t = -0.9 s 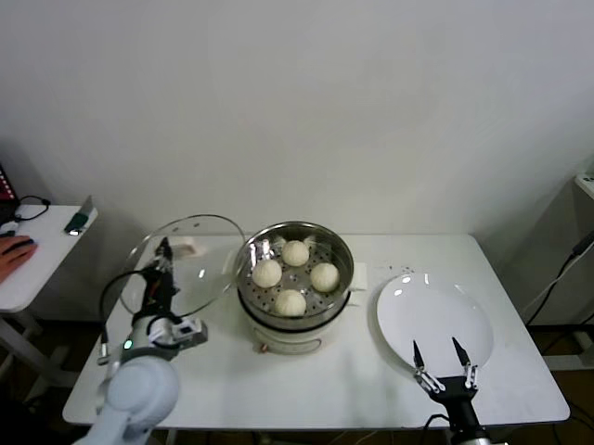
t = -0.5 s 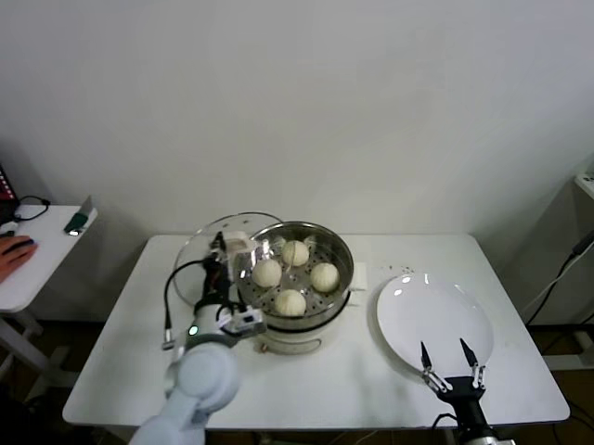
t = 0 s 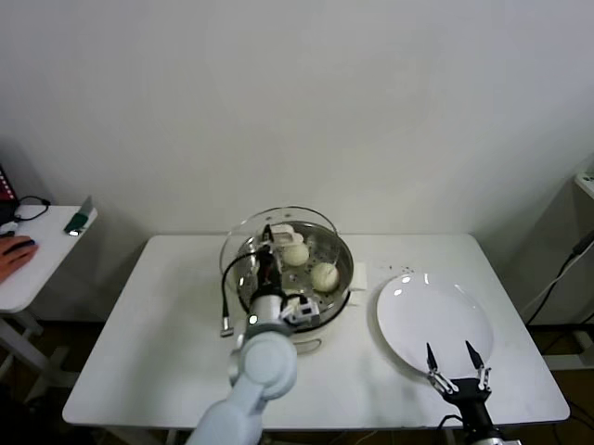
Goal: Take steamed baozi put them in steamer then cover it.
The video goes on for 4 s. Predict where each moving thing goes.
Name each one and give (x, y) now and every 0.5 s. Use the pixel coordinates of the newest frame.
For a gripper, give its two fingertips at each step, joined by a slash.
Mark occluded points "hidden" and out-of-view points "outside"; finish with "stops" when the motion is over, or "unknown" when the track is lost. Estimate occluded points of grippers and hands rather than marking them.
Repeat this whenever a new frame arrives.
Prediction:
glass lid with white handle: (280, 256) (293, 261) (294, 264) stops
robot's left gripper: (265, 223)/(266, 225) (286, 229)/(287, 231) (291, 235)/(292, 237) (289, 237)/(289, 239) (291, 238)/(291, 240) (291, 239)/(292, 243) (288, 230)/(295, 250) (234, 228)/(262, 253) (153, 259)/(197, 271)
robot's right gripper: (462, 343)/(423, 346) (464, 344)/(425, 346) (464, 345)/(425, 347) (463, 345)/(424, 347) (461, 345)/(422, 347) (458, 342)/(419, 345) (453, 342)/(415, 346) (458, 336)/(419, 337) (460, 329)/(421, 329)

